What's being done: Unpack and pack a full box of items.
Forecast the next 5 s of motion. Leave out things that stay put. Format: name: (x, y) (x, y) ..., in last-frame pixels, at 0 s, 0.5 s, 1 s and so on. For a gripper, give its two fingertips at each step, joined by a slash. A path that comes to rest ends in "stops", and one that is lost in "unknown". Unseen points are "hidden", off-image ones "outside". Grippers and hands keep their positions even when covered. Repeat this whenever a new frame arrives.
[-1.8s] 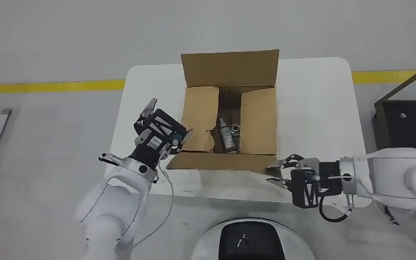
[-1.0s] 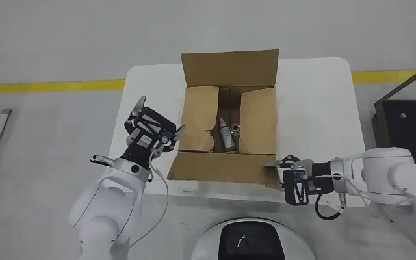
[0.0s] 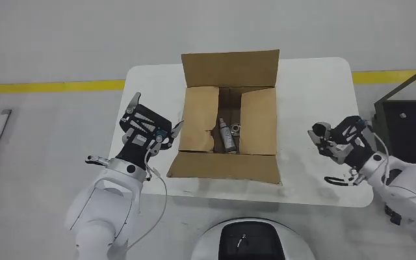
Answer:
cardboard box: (228, 118) (221, 118) (221, 118) (221, 118) (221, 118) (221, 119) (222, 119) (233, 124) (235, 128) stops
clear plastic water bottle: hidden (204, 130) hidden hidden hidden hidden hidden (206, 134) (211, 138) (207, 138) (207, 138)
round metal flange: (236, 129) (230, 129) (230, 129) (230, 129) (230, 129) (230, 129) (230, 129) (238, 133) (241, 136) stops
robot's left gripper: (133, 93)/(185, 124) (133, 93)/(185, 124) (194, 84)/(230, 125) (194, 84)/(230, 125) (204, 92)/(228, 127) (196, 99)/(214, 128) (199, 105)/(200, 106) (205, 112)/(206, 113) (202, 112)/(203, 113) (168, 93)/(206, 115) (135, 88)/(175, 111)
robot's right gripper: (307, 132)/(315, 126) (267, 133)/(268, 133) (307, 126)/(308, 126) (316, 133)/(316, 133) (313, 136)/(313, 135) (309, 138)/(310, 138) (308, 133)/(308, 133) (299, 127)/(300, 127) (277, 133)/(277, 133) (270, 134)/(270, 134) (269, 133)/(269, 132)

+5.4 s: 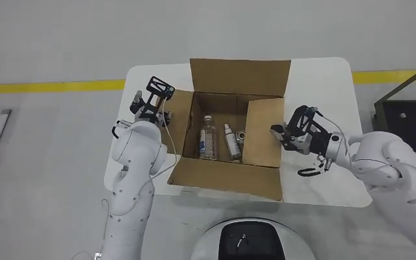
robot's left gripper: (134, 95)/(172, 115) (172, 66)/(216, 103) (225, 92)/(261, 133) (236, 117)/(271, 131) (237, 134)/(266, 135) (242, 139)/(270, 138) (252, 134)/(278, 132) (286, 140)/(321, 159) (293, 145)/(330, 166) (292, 150)/(329, 171) (269, 125)/(305, 144)
robot's right gripper: (270, 130)/(270, 129) (310, 115)/(310, 115) (324, 129)/(324, 129) (317, 139)/(317, 139) (300, 147)/(300, 147) (281, 147)/(281, 146) (281, 140)/(281, 140) (333, 132)/(358, 116) (337, 129)/(357, 113) (311, 118)/(318, 114) (312, 122)/(312, 122)

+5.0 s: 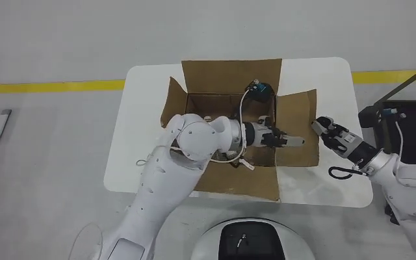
clear plastic water bottle: (207, 138) (207, 138) (209, 138) (211, 138) (211, 138) (211, 138) (211, 138) (212, 138) (213, 137) (214, 133) (213, 129)
robot's left gripper: (269, 125)/(305, 144) (227, 117)/(264, 137) (217, 120)/(254, 136) (206, 128)/(243, 139) (197, 133)/(234, 140) (194, 135)/(230, 142) (199, 137)/(222, 141) (200, 140)/(220, 144) (202, 137)/(220, 140) (205, 131)/(223, 134) (203, 129)/(222, 132)
robot's right gripper: (312, 122)/(312, 122) (319, 119)/(339, 108) (348, 120)/(385, 99) (354, 116)/(355, 116) (351, 117)/(352, 117) (349, 119)/(349, 118) (347, 121)/(348, 121) (345, 119)/(347, 119) (309, 129)/(336, 113) (298, 126)/(306, 121) (305, 123)/(305, 123)

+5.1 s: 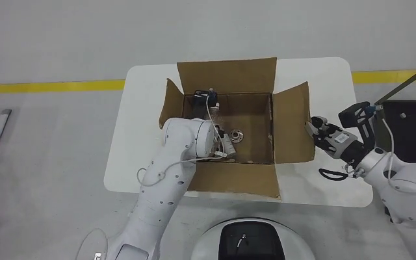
cardboard box: (231, 127) (239, 127) (247, 127) (248, 127) (253, 126) (261, 125) (265, 124) (266, 123) (269, 123) stops
clear plastic water bottle: (213, 129) (215, 125) (216, 122) (216, 121) (178, 102) (151, 112) (164, 134) (169, 142) (173, 151) (179, 157) (181, 160)
small white spray bottle: (226, 141) (232, 141) (239, 142) (239, 142) (243, 141) (250, 140) (254, 139) (254, 139) (256, 139) stops
round metal flange: (236, 136) (241, 136) (247, 136) (248, 136) (252, 135) (258, 134) (262, 133) (263, 133) stops
robot's left gripper: (203, 129)/(222, 132) (205, 122)/(225, 126) (207, 121)/(228, 124) (207, 120)/(228, 123) (175, 98)/(199, 99) (133, 110)/(155, 107) (160, 138)/(179, 136) (162, 140)/(180, 140) (163, 151)/(180, 153) (166, 156)/(184, 158) (157, 146)/(194, 148)
robot's right gripper: (305, 123)/(306, 123) (318, 119)/(318, 119) (324, 121)/(324, 121) (325, 122)/(326, 122) (329, 120)/(330, 120) (340, 117)/(341, 117) (346, 115)/(347, 115) (346, 116)/(346, 115) (351, 115)/(351, 115) (350, 116)/(351, 115) (353, 117)/(384, 101)

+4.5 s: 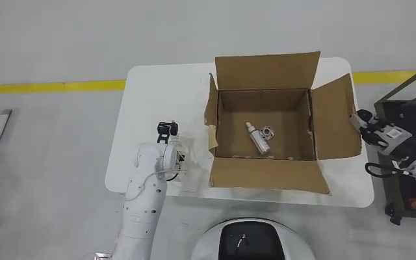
robot's left gripper: (166, 156)/(184, 158) (157, 146)/(194, 148) (151, 138)/(192, 137) stops
robot's right gripper: (350, 116)/(351, 115) (353, 117)/(384, 101) (354, 110)/(385, 87) (326, 114)/(326, 113) (306, 119)/(306, 119) (302, 117)/(302, 117) (290, 121)/(291, 120) (283, 123)/(283, 123) (273, 124)/(273, 124) (261, 129)/(264, 127) (252, 137)/(266, 127)

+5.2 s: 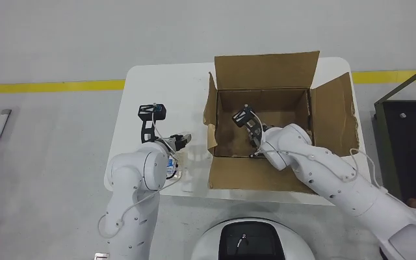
small white spray bottle: (257, 138) (257, 138) (257, 138) (255, 133) (269, 104) (281, 95) (354, 74) (390, 137) (353, 158) (339, 161) (335, 162)
robot's right gripper: (251, 139)/(265, 129) (249, 142)/(263, 132) (248, 144)/(262, 134) (249, 139)/(256, 133) (258, 107)/(268, 103) (274, 98)/(285, 94) (375, 56)/(390, 55) (375, 142)/(389, 143) (346, 161)/(357, 161) (332, 164)/(343, 163) (325, 166)/(345, 163)

